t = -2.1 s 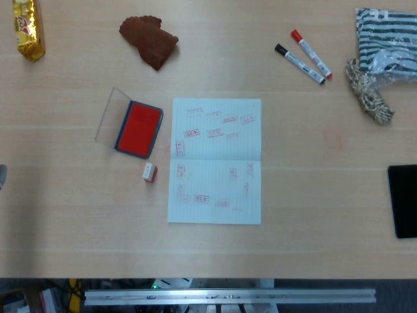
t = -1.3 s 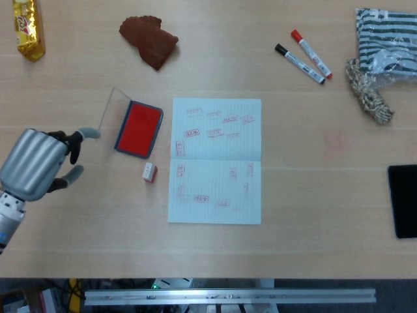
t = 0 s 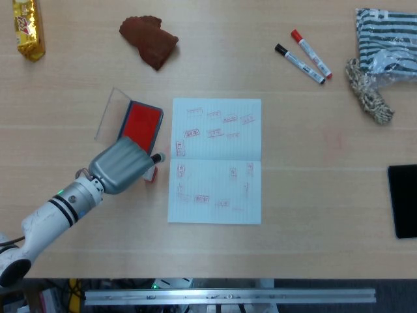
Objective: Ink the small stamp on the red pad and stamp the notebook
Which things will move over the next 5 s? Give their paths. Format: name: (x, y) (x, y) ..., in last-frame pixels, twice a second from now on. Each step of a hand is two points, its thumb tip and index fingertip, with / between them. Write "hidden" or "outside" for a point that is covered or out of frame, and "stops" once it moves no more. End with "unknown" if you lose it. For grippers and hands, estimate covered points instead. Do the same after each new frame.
small red and white stamp: (150, 172) (150, 172) (144, 172) (141, 172) (141, 174) (141, 174) (141, 175) (141, 175) (142, 173) (146, 163) (148, 148)
silver robot hand: (143, 175)/(163, 158) (143, 179)/(160, 163) (138, 177)/(150, 162) (136, 177)/(146, 162) (137, 178)/(149, 163) (137, 179)/(149, 164) (136, 180)/(149, 165) (136, 181)/(149, 166) (138, 179)/(149, 163) (141, 169)/(152, 153) (142, 150)/(154, 134)

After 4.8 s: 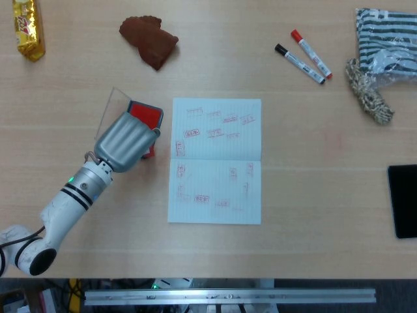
silver robot hand: (143, 154)/(154, 137) (140, 144)/(154, 127) (141, 140)/(155, 124) (143, 140)/(157, 124) (142, 138)/(157, 121) (149, 151)/(164, 133) (179, 180)/(193, 163) (201, 196)/(215, 181) (202, 198)/(217, 185) (202, 197)/(217, 184) (200, 195)/(214, 182)

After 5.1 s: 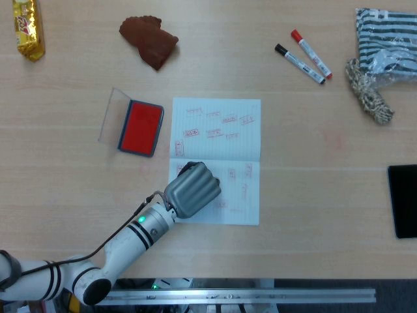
silver robot hand: (199, 194)/(214, 182) (196, 188)/(210, 173) (213, 201)/(227, 187) (211, 198)/(225, 185) (212, 200)/(227, 186) (212, 200)/(227, 186) (207, 194)/(221, 180) (207, 189)/(221, 174) (219, 202)/(234, 188) stops

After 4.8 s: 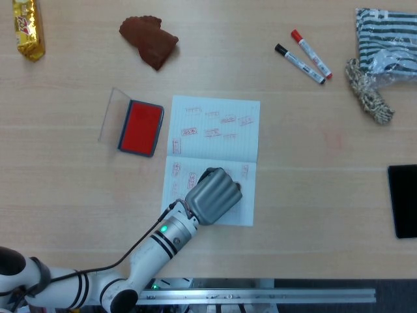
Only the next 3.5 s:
silver robot hand: (220, 200)/(235, 186) (223, 201)/(239, 188) (219, 198)/(234, 184) (189, 174)/(203, 157) (158, 175)/(171, 159) (139, 176)/(151, 160) (137, 176)/(150, 159) (136, 177)/(150, 159)

